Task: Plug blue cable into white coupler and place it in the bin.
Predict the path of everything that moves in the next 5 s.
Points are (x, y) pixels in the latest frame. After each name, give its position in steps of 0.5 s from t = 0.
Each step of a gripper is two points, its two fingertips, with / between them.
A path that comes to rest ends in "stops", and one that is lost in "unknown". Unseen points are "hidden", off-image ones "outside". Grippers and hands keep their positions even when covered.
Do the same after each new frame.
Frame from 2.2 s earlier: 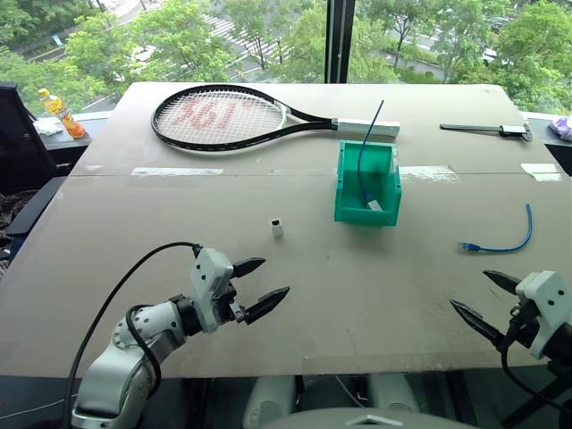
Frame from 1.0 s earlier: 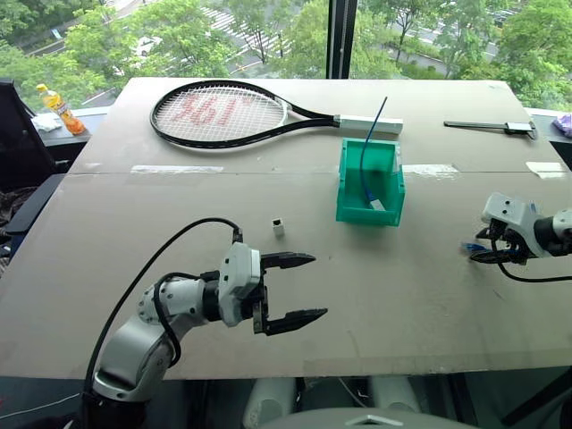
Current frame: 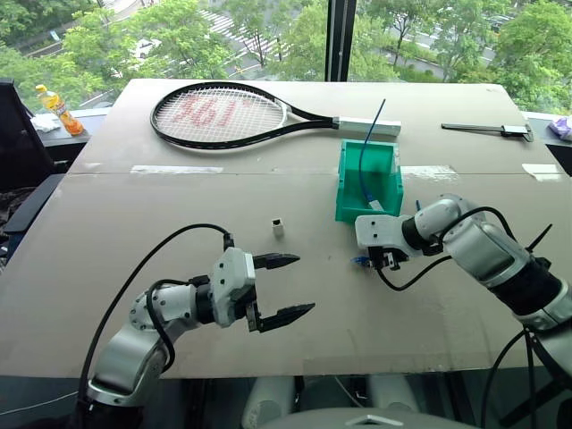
blue ethernet cable: (401, 248) (404, 249) (403, 248) (417, 241) (445, 227) (445, 221) (447, 215) (444, 216) (433, 223) (436, 224) (432, 201)
white coupler: (277, 228) (277, 228) (277, 228) (277, 228) hidden hidden hidden (277, 228) (277, 227) (280, 228) (313, 242)
left gripper: (300, 257)/(316, 304) (325, 244)/(336, 286) (345, 250)/(351, 272) (364, 251)/(366, 258) (380, 235)/(382, 245) (379, 229)/(381, 239) (362, 220)/(367, 233) (272, 182)/(290, 212) (267, 210)/(279, 234) (285, 223)/(290, 234) (319, 238)/(324, 249)
right gripper: (366, 256)/(363, 265) (404, 253)/(388, 285) (435, 269)/(412, 307) (441, 278)/(414, 306) (410, 252)/(391, 258) (391, 221)/(389, 226) (391, 220)/(388, 225) (392, 220)/(389, 225) (384, 228)/(381, 232) (386, 231)/(383, 236) (383, 223)/(378, 229)

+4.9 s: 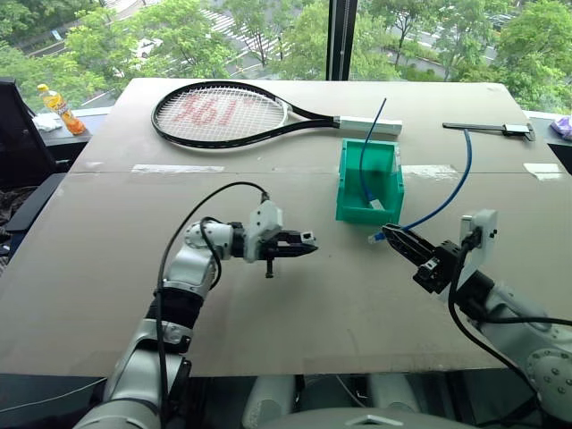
blue ethernet cable: (439, 206) (388, 172) (342, 182) (335, 181) (337, 179) (330, 185) (336, 186) (355, 184) (328, 192) (323, 198) (324, 196)
white coupler: (307, 240) (346, 249) stops
left gripper: (314, 237)/(318, 248) (349, 247)/(354, 259) stops
right gripper: (386, 223)/(382, 229) (362, 224)/(358, 231) (346, 229)/(345, 236) (343, 227)/(342, 234) (345, 229)/(343, 236) (341, 232)/(340, 239) (342, 230)/(342, 238) (348, 229)/(348, 236) (342, 232)/(343, 240) stops

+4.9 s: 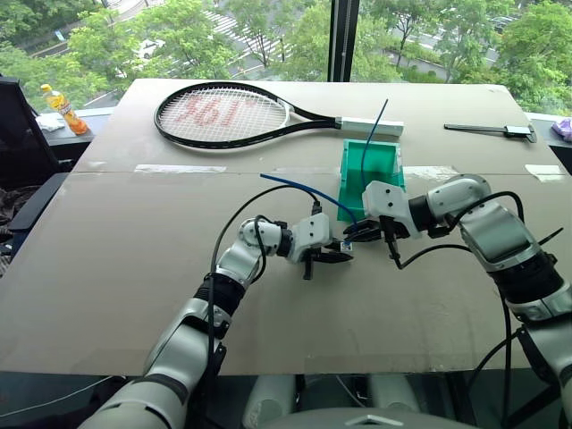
blue ethernet cable: (324, 197) (325, 194) (320, 198) (322, 197) (323, 186) (326, 186) (323, 190) (319, 200) (318, 206) (309, 189) (292, 125)
white coupler: (347, 248) (347, 248) (347, 249) (347, 249) (347, 249) (347, 249) (347, 249) (347, 249) (346, 252) (343, 239) (345, 190)
left gripper: (349, 246)/(354, 257) (349, 246)/(354, 257) (349, 246)/(354, 257) (349, 246)/(355, 257) (349, 246)/(355, 257) (349, 246)/(354, 257) (349, 246)/(354, 257) (349, 246)/(354, 258) (349, 248)/(353, 260) (346, 236)/(350, 247) (354, 181)/(358, 190)
right gripper: (343, 232)/(344, 240) (344, 231)/(344, 240) (342, 234)/(343, 242) (340, 239)/(341, 247) (340, 230)/(341, 238) (343, 230)/(344, 237) (343, 232)/(344, 239) (341, 236)/(343, 243) (340, 238)/(342, 245) (351, 235)/(347, 254) (418, 219)/(392, 245)

